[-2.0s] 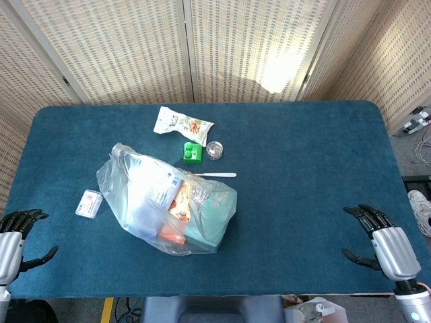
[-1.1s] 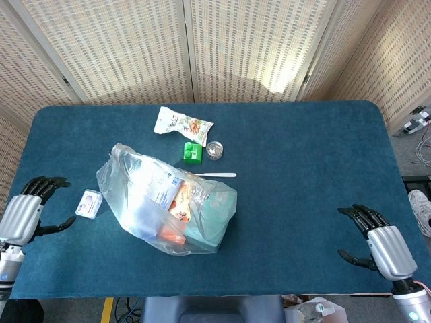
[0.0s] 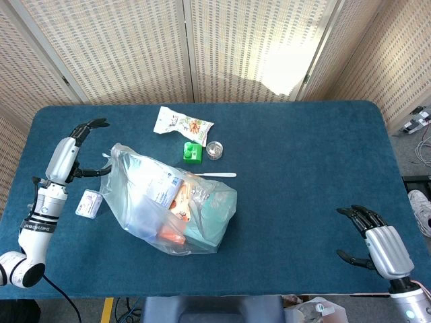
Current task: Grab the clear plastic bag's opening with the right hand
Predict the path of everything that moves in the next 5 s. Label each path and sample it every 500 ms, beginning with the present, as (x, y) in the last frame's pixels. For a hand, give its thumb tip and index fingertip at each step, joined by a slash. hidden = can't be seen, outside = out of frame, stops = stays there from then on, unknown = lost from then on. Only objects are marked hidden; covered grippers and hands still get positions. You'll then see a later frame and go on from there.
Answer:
left robot hand: (114, 166)/(110, 124) (131, 171)/(129, 125) (147, 187)/(148, 161) (139, 182)/(134, 171) (124, 161)/(114, 153) (123, 156)/(114, 153) (127, 159)/(116, 152) (129, 160)/(118, 152) (127, 156)/(116, 149) (131, 157)/(120, 150) (131, 158)/(120, 151)
right robot hand: (337, 251)/(336, 209) (338, 252)/(338, 211) (338, 252)/(338, 211) (339, 252)/(339, 212) (337, 252)/(336, 211) (330, 253)/(328, 212) (311, 251)/(300, 211) (287, 244)/(271, 200) (261, 232)/(240, 192) (240, 250)/(215, 204) (230, 268)/(202, 213)

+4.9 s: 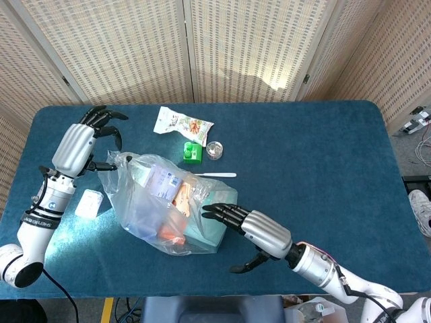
clear plastic bag of groceries: (168, 203) (168, 203) (168, 203) (169, 203) (170, 205) (171, 205) (171, 207) (170, 211) (171, 213) stops
left robot hand: (131, 157)/(120, 151) (130, 158)/(119, 151) (132, 158)/(121, 151) (133, 159)/(123, 151) (133, 159)/(124, 149) (132, 159)/(123, 148) (135, 161)/(125, 149) (146, 172)/(137, 159) (162, 179)/(153, 168) (176, 191)/(169, 176) (180, 192)/(177, 176)
right robot hand: (230, 270)/(201, 215) (230, 263)/(204, 205) (213, 256)/(192, 197) (196, 247)/(181, 189) (194, 247)/(176, 188) (180, 244)/(158, 185) (173, 245)/(151, 183) (166, 243)/(144, 181) (157, 243)/(138, 183) (150, 246)/(133, 187) (146, 245)/(130, 188)

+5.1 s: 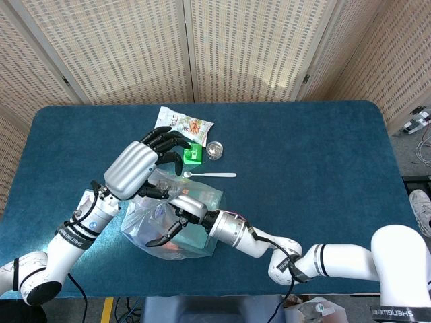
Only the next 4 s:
clear plastic bag of groceries: (172, 214) (171, 214) (171, 214) (170, 213) (170, 212) (173, 209) (180, 203) (180, 194) (181, 191)
left robot hand: (181, 192)/(178, 176) (176, 189)/(184, 161) (167, 183)/(177, 151) (142, 166)/(144, 132) (118, 155)/(117, 121) (103, 163)/(102, 130) (96, 178)/(96, 146) (89, 184)/(89, 151) (84, 197)/(83, 164)
right robot hand: (145, 245)/(130, 188) (142, 231)/(123, 206) (144, 224)/(142, 217) (147, 220)/(149, 215) (149, 211)/(156, 213) (150, 190)/(162, 206) (152, 165)/(166, 192) (147, 146)/(164, 180) (148, 138)/(167, 175)

